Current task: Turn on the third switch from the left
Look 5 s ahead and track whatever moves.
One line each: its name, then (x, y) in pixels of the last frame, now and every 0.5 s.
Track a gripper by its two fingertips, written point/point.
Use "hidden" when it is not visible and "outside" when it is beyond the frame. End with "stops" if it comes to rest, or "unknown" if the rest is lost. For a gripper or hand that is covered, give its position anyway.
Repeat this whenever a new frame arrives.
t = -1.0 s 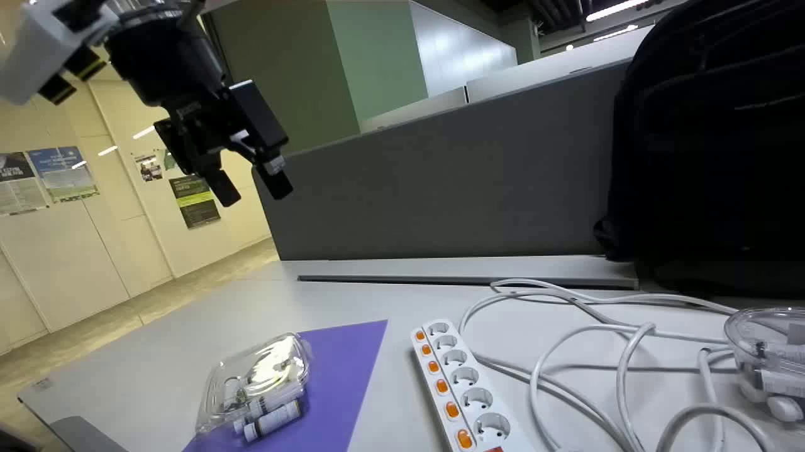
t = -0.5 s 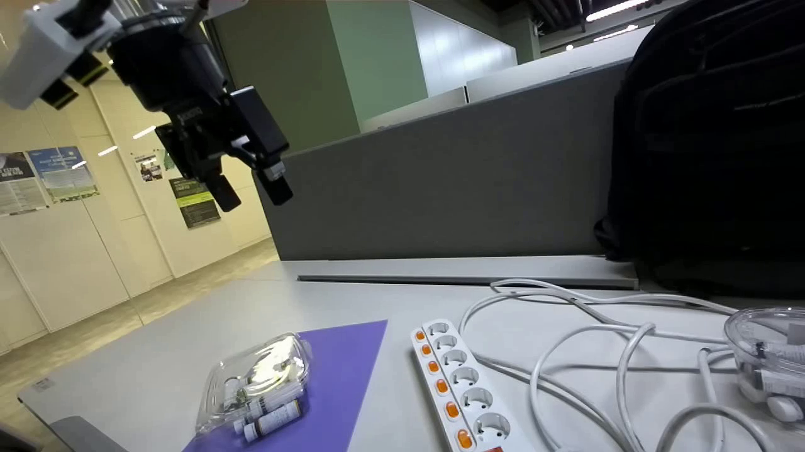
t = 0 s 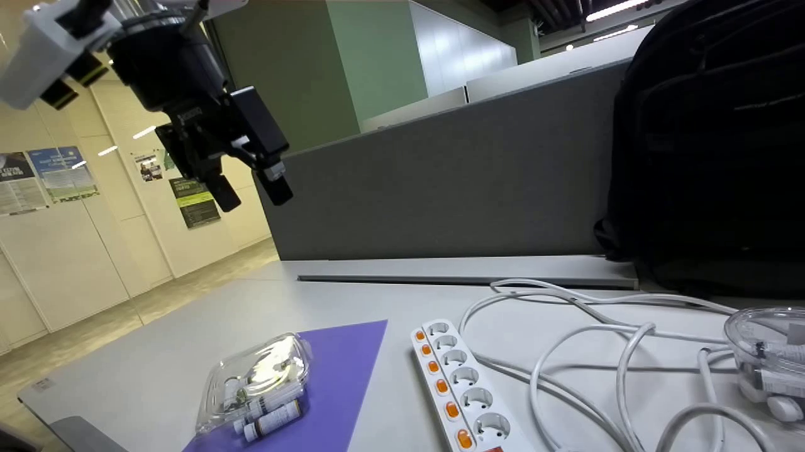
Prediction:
gripper: (284, 199)/(236, 206) (296, 191)/(248, 199) (376, 216)/(327, 218) (414, 285)/(382, 280) (409, 299)/(404, 297) (410, 307)/(410, 307) (411, 329)/(411, 328) (422, 353)/(422, 353) (425, 360)/(425, 360) (432, 365)/(432, 365) (436, 364)/(436, 364)

